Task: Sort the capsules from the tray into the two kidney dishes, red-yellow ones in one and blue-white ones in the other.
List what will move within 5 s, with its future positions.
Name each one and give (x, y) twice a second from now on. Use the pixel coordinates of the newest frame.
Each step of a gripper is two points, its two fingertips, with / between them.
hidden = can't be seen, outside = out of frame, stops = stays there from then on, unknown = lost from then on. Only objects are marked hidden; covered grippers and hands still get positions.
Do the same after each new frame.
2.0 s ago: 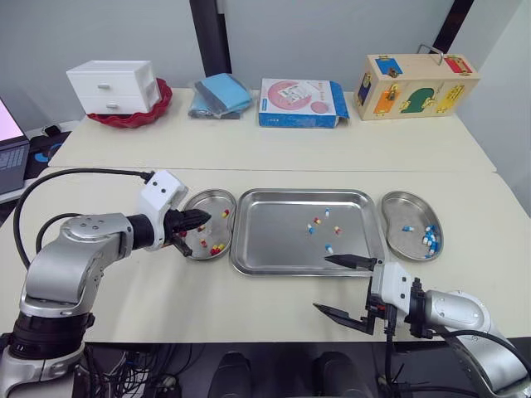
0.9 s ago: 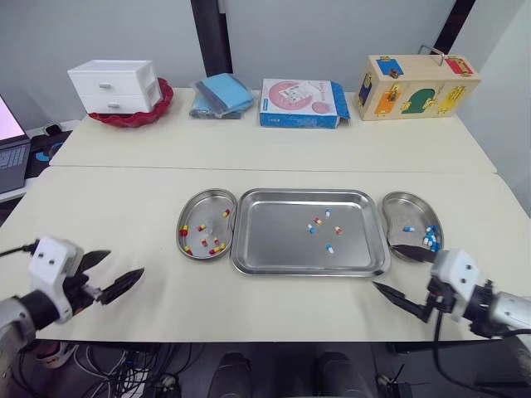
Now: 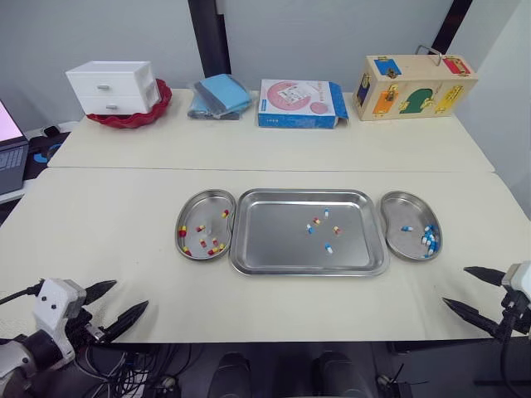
blue-white capsule: (310, 229) (310, 229) (310, 229) (310, 229) (310, 229) hidden hidden hidden (412, 244) hidden (407, 241)
left gripper: (117, 281)/(149, 301) (172, 269)/(195, 300) (218, 259)/(234, 299) (226, 258)/(243, 299) (231, 257)/(249, 297) (237, 258)/(254, 299) (246, 261)/(257, 308) (255, 263)/(262, 316) (256, 259)/(265, 311) (245, 250)/(258, 296) (180, 279)/(202, 309)
right gripper: (463, 269)/(441, 298) (445, 281)/(424, 316) (412, 279)/(393, 315) (343, 236)/(325, 258) (315, 226)/(298, 240) (316, 226)/(305, 237) (336, 224)/(332, 229) (404, 229)/(402, 231) (421, 230)/(418, 233) (431, 224)/(402, 237) (431, 263)/(410, 295)

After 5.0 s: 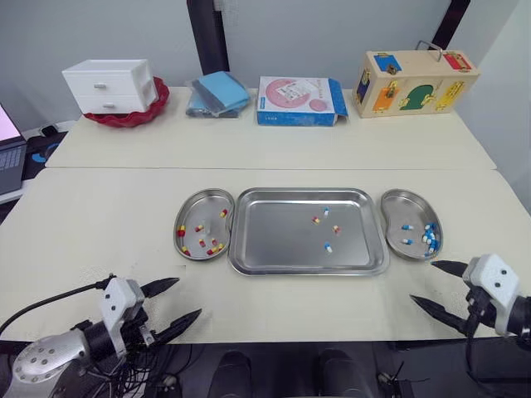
blue-white capsule: (329, 248) (329, 248) (329, 248) (329, 248) (329, 248) (329, 247) (362, 239) (408, 231) (415, 238) (425, 238) (425, 238)
left gripper: (180, 279)/(202, 309) (173, 286)/(194, 318) (190, 281)/(208, 315) (214, 271)/(230, 309) (234, 263)/(248, 303) (238, 261)/(253, 301) (244, 260)/(256, 305) (253, 259)/(261, 310) (248, 252)/(259, 300) (192, 255)/(216, 286) (125, 285)/(155, 305)
right gripper: (431, 263)/(410, 295) (439, 286)/(422, 320) (412, 276)/(396, 306) (371, 254)/(357, 277) (337, 238)/(324, 254) (332, 242)/(321, 253) (363, 236)/(359, 241) (409, 226)/(407, 230) (426, 227)/(417, 233) (436, 241)/(407, 262) (431, 268)/(412, 299)

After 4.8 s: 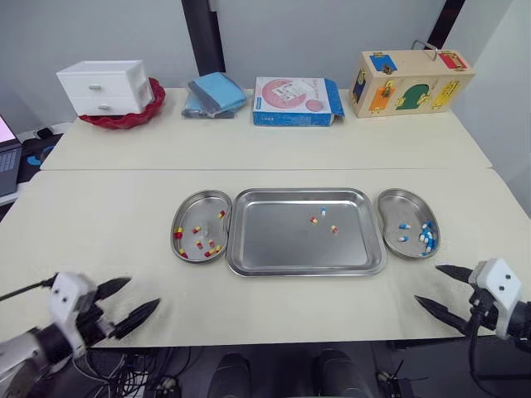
left gripper: (132, 279)/(161, 299) (115, 294)/(147, 313) (163, 270)/(191, 294) (234, 240)/(257, 259) (305, 211)/(324, 224) (316, 215)/(331, 224) (319, 217)/(331, 222) (300, 212)/(307, 216) (243, 208)/(251, 211) (192, 206)/(205, 211) (178, 204)/(209, 218)
right gripper: (435, 266)/(415, 296) (426, 270)/(408, 303) (392, 248)/(372, 280) (389, 252)/(366, 283) (386, 257)/(360, 285) (385, 259)/(359, 287) (383, 259)/(356, 286) (379, 257)/(354, 287) (349, 250)/(331, 288) (315, 243)/(303, 288) (327, 238)/(313, 280)

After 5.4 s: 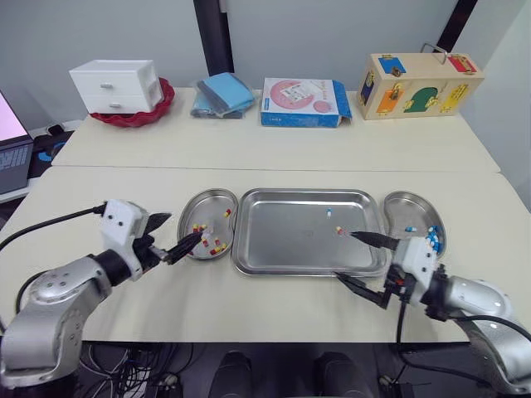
red-yellow capsule: (196, 228) (197, 240) (197, 240) (197, 240) (197, 240) hidden (197, 240) stops
left gripper: (172, 215)/(203, 232) (107, 285)/(141, 298) (105, 290)/(139, 305) (127, 285)/(158, 303) (158, 272)/(186, 297) (252, 231)/(275, 262) (310, 219)/(328, 242) (334, 218)/(350, 237) (340, 222)/(352, 236) (343, 227)/(350, 235) (321, 227)/(325, 230)
right gripper: (349, 234)/(334, 272) (451, 262)/(431, 292) (460, 266)/(441, 297) (417, 258)/(397, 291) (407, 265)/(387, 298) (402, 271)/(382, 304) (394, 265)/(371, 295) (388, 262)/(364, 291) (389, 262)/(362, 289) (390, 262)/(362, 288) (382, 260)/(355, 288)

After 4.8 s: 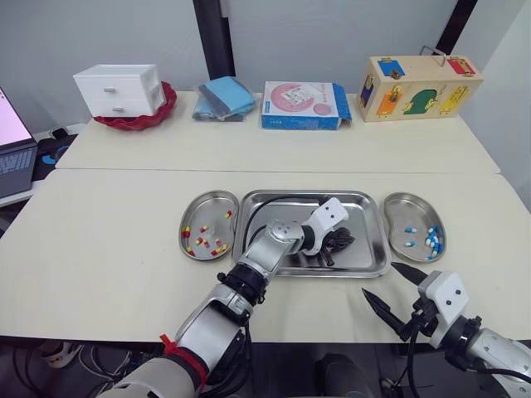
red-yellow capsule: (197, 240) hidden hidden hidden hidden (187, 247) stops
left gripper: (345, 231)/(349, 234) (284, 221)/(289, 225) (231, 214)/(239, 219) (209, 213)/(227, 222) (188, 212)/(215, 226) (128, 259)/(161, 275) (118, 293)/(149, 313) (196, 274)/(216, 311) (220, 259)/(239, 298) (229, 252)/(248, 290) (235, 248)/(255, 285)
right gripper: (391, 263)/(362, 288) (368, 256)/(346, 289) (348, 251)/(332, 290) (340, 249)/(326, 289) (332, 247)/(319, 287) (408, 257)/(389, 290) (464, 270)/(443, 299) (459, 298)/(440, 332) (413, 284)/(390, 317) (361, 236)/(341, 255) (328, 206)/(314, 214)

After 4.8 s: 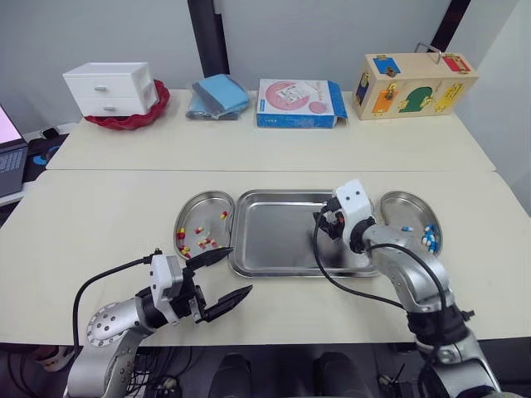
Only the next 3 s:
blue-white capsule: (327, 213) (327, 213) hidden hidden hidden hidden (397, 224)
left gripper: (234, 249)/(253, 286) (237, 247)/(258, 284) (244, 249)/(261, 290) (255, 248)/(265, 296) (256, 244)/(267, 292) (257, 241)/(269, 288) (258, 239)/(270, 285)
right gripper: (329, 205)/(314, 213) (326, 208)/(316, 215) (338, 213)/(334, 216) (393, 217)/(388, 220) (408, 218)/(392, 220) (423, 219)/(397, 220) (431, 219)/(400, 220)

